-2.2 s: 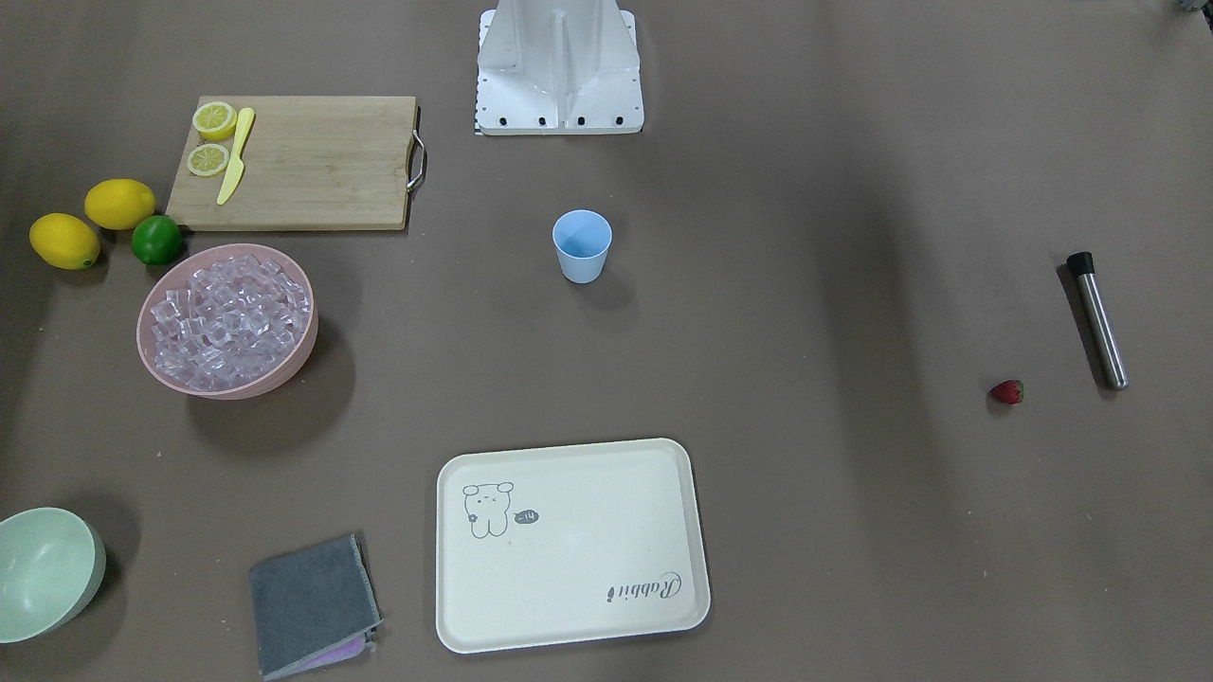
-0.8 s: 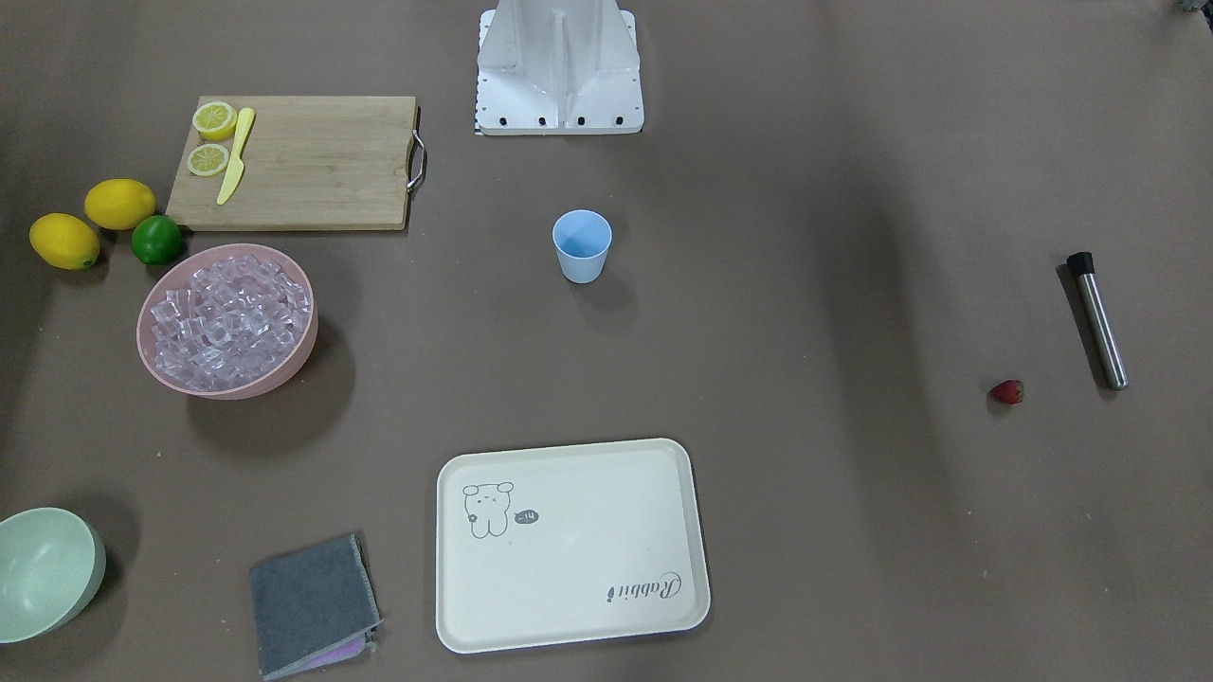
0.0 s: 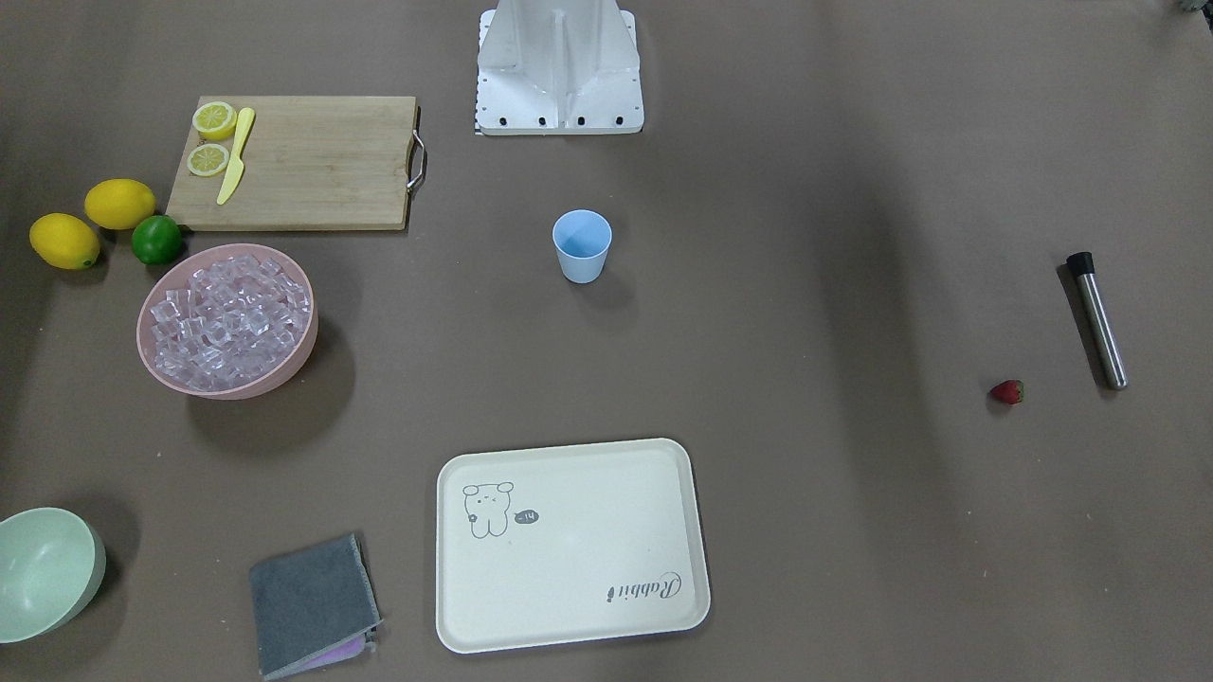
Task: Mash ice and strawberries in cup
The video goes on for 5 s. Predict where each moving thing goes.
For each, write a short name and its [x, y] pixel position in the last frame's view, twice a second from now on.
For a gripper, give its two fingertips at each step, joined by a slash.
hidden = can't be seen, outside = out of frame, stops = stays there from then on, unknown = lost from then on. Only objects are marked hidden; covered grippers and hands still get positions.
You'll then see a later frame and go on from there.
robot's right gripper: outside outside outside [81, 352]/outside [229, 339]/[146, 340] [255, 329]/[179, 331] [279, 319]/[207, 318] [281, 322]/[209, 318] [285, 321]/[228, 318] [275, 322]/[243, 320] [271, 322]/[247, 321]

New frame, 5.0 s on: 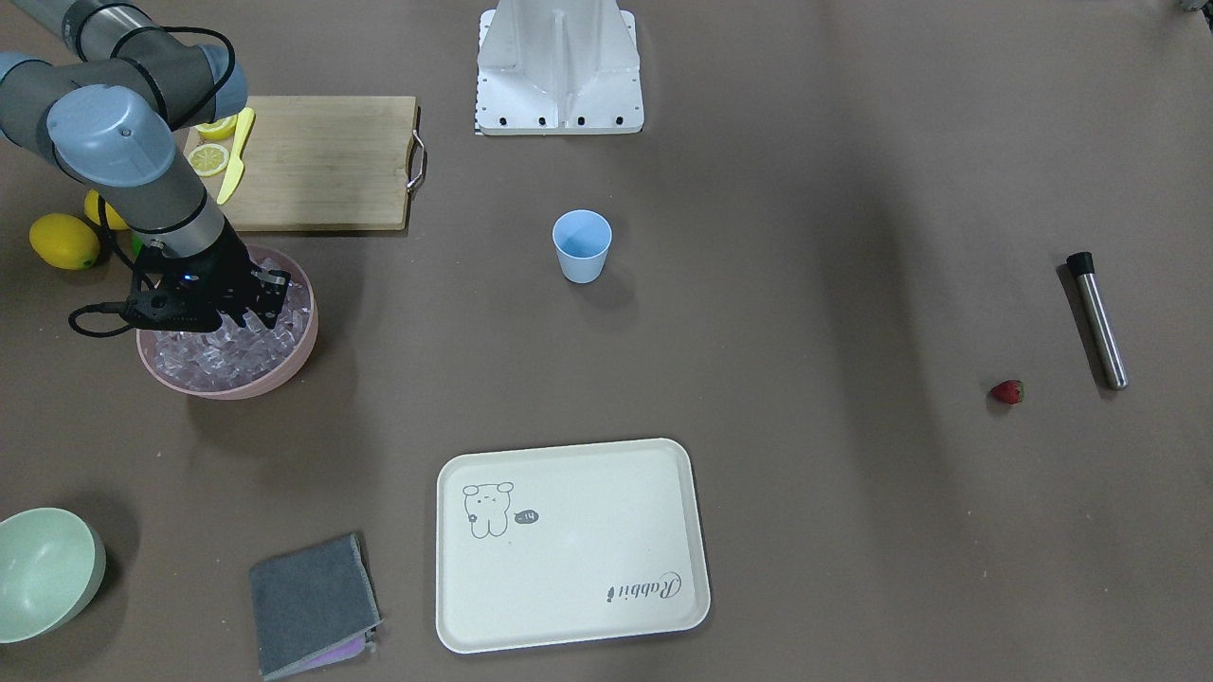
clear ice cube: [252, 318] [243, 317] [330, 289] [427, 258] [497, 237] [555, 222] [574, 227] [581, 239] [585, 248] stops
robot's right gripper: [271, 323]/[247, 321] [265, 321]/[241, 320] [311, 312]/[287, 311] [434, 268]/[409, 268] [541, 221]/[518, 223] [579, 220]/[557, 222] [586, 220]/[564, 222] [596, 220]/[566, 223] [608, 219]/[552, 226] [514, 248]/[451, 257] [382, 281]/[315, 293]

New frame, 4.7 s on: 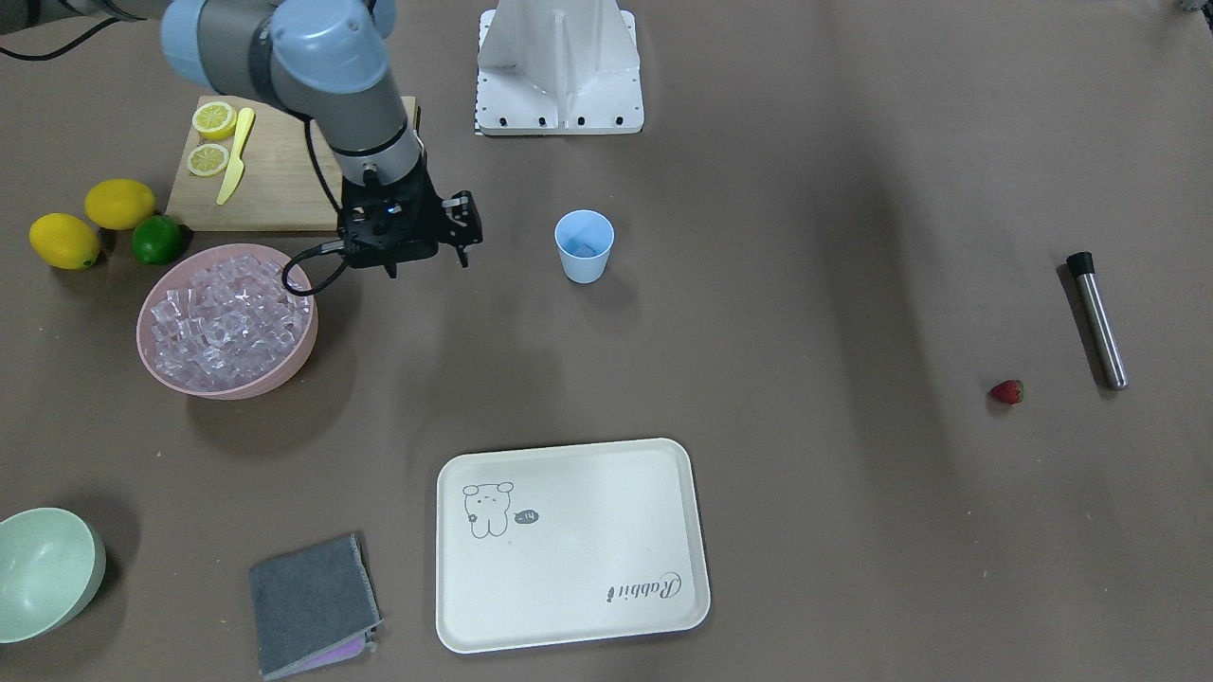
robot's right gripper: [461, 264]/[396, 274] [333, 281]/[264, 295] [246, 289]/[171, 297] [252, 298]/[176, 296] [261, 294]/[185, 282] [278, 287]/[210, 272] [282, 285]/[219, 267] [283, 277]/[227, 259] [295, 274]/[243, 255] [286, 273]/[241, 257] [284, 274]/[245, 260]

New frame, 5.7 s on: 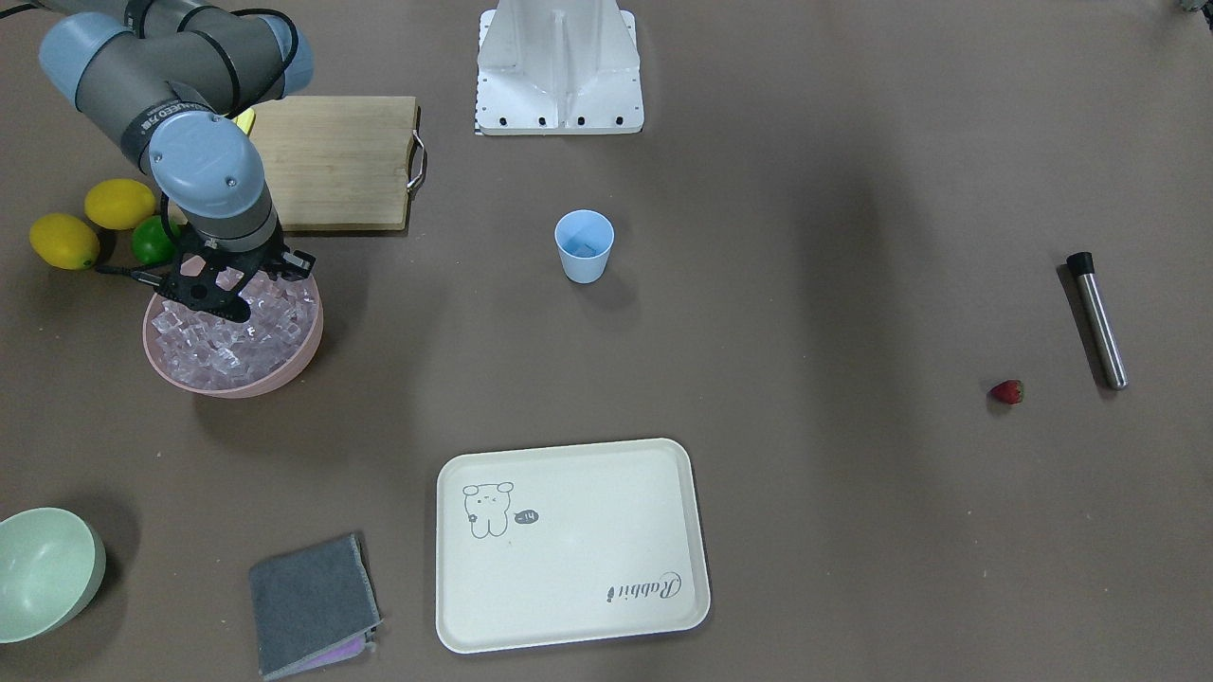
clear ice cube: [263, 288] [273, 287] [282, 286] [339, 271] [437, 245] [504, 236] [560, 229] [575, 226] [589, 224] [588, 232] [587, 241]
robot's right gripper: [275, 273]/[250, 264] [255, 279]/[237, 273] [258, 289]/[239, 282] [350, 269]/[330, 265] [446, 243]/[427, 244] [529, 237]/[511, 239] [592, 221]/[574, 223] [602, 224]/[585, 225] [599, 226]/[580, 227] [595, 231]/[544, 234] [469, 275]/[418, 277]

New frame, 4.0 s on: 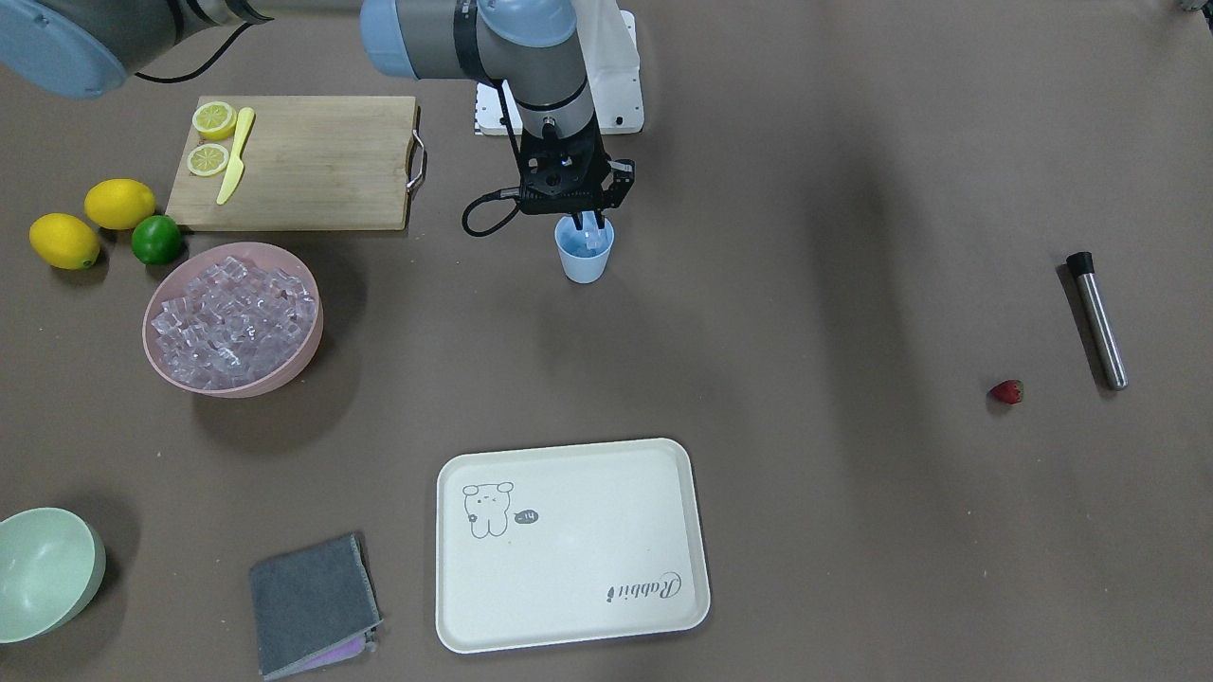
clear ice cube: [589, 224] [588, 232] [587, 241] stops
robot's right gripper: [599, 226]/[580, 227] [595, 231]/[544, 234] [468, 275]/[417, 277] [344, 298]/[290, 289] [290, 294]/[237, 283] [260, 290]/[209, 280] [249, 281]/[203, 271] [265, 272]/[229, 265] [263, 271]/[230, 265] stops

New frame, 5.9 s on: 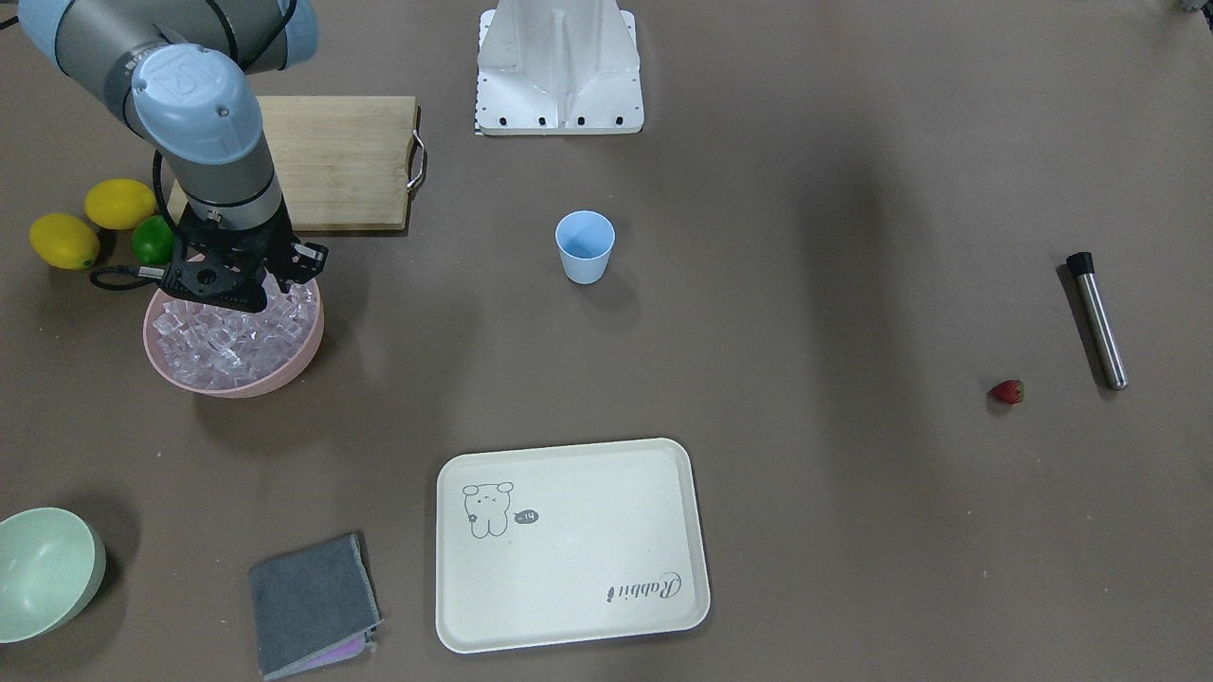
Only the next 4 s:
clear ice cube: [275, 286] [373, 265] [470, 245] [537, 232] [574, 226] [589, 230] [589, 242] stops
robot's right gripper: [285, 286]/[263, 282] [377, 274]/[356, 274] [480, 247]/[460, 251] [568, 216]/[549, 221] [592, 219]/[574, 225] [599, 229]/[582, 235] [605, 227]/[556, 242] [538, 258]/[470, 272] [435, 317]/[363, 326]

